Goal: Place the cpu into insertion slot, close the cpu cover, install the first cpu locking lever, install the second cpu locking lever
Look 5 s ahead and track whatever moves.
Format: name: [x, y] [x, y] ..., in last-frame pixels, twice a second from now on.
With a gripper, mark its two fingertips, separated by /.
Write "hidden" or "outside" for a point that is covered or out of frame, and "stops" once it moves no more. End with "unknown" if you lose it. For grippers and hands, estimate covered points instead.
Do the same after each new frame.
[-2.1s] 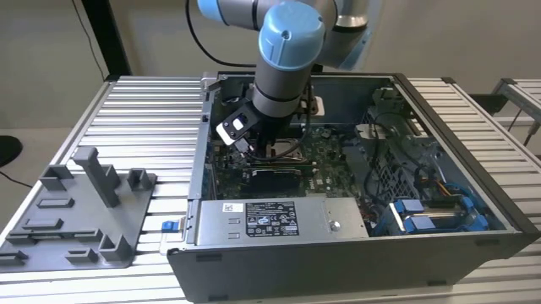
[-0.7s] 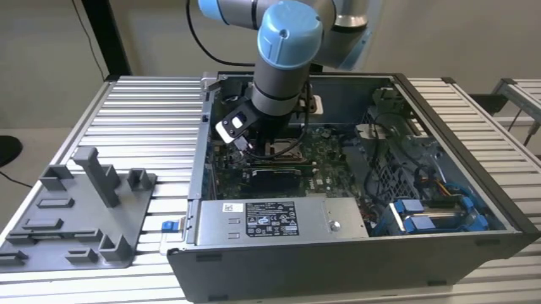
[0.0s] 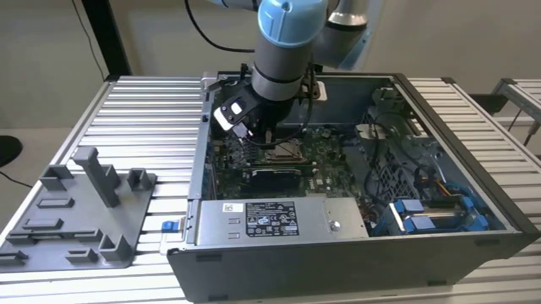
gripper: [260, 145]/[260, 145] [262, 138]/[262, 138] [269, 135]/[269, 135] [280, 136]/[280, 136] [284, 140]/[284, 140] [283, 143]/[283, 143] [279, 146]/[279, 146] [276, 148]/[276, 148] [273, 151]/[273, 151] [270, 154]/[270, 154] [269, 156]/[269, 156]

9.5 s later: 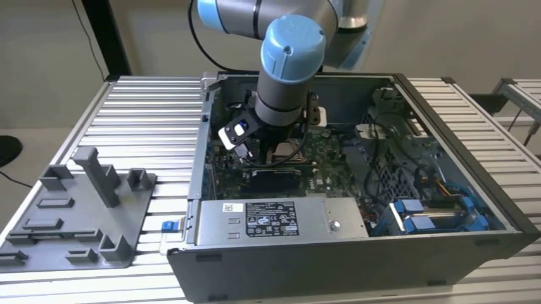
gripper: [264, 160]/[264, 160] [264, 160]/[264, 160] [264, 160]/[264, 160] [264, 161]/[264, 161] [264, 163]/[264, 163] [264, 164]/[264, 164] [264, 161]/[264, 161] [264, 158]/[264, 158] [264, 154]/[264, 154] [264, 149]/[264, 149] [265, 143]/[265, 143]

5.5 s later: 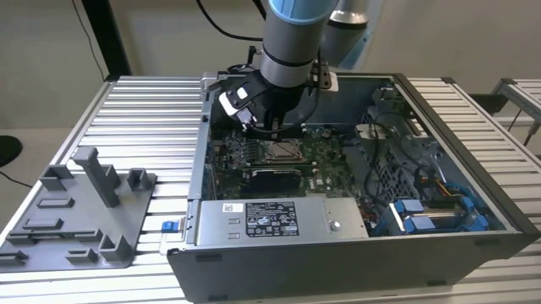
gripper: [268, 139]/[268, 139] [271, 139]/[271, 139] [275, 139]/[275, 139] [275, 142]/[275, 142] [274, 145]/[274, 145] [272, 146]/[272, 146] [272, 143]/[272, 143] [272, 141]/[272, 141] [273, 142]/[273, 142] [272, 147]/[272, 147] [269, 150]/[269, 150]

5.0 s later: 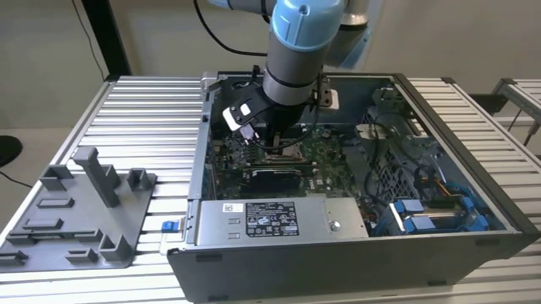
gripper: [269, 150]/[269, 150] [264, 153]/[264, 153] [263, 157]/[263, 157] [263, 157]/[263, 157] [261, 158]/[261, 158] [260, 160]/[260, 160] stops

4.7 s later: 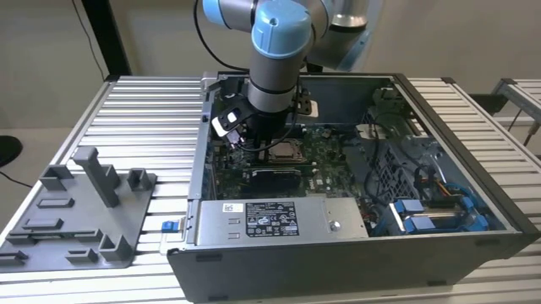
metal cpu locking lever: [282, 160] [282, 160] [282, 160] [282, 160] [282, 160] [282, 158] [284, 155] [287, 150] stops
gripper: [258, 163]/[258, 163] [258, 164]/[258, 164] [258, 163]/[258, 163] [258, 165]/[258, 165] [258, 166]/[258, 166] [258, 159]/[258, 159] [258, 151]/[258, 151] [258, 146]/[258, 146] [266, 146]/[266, 146] [269, 141]/[269, 141] [278, 141]/[278, 141]

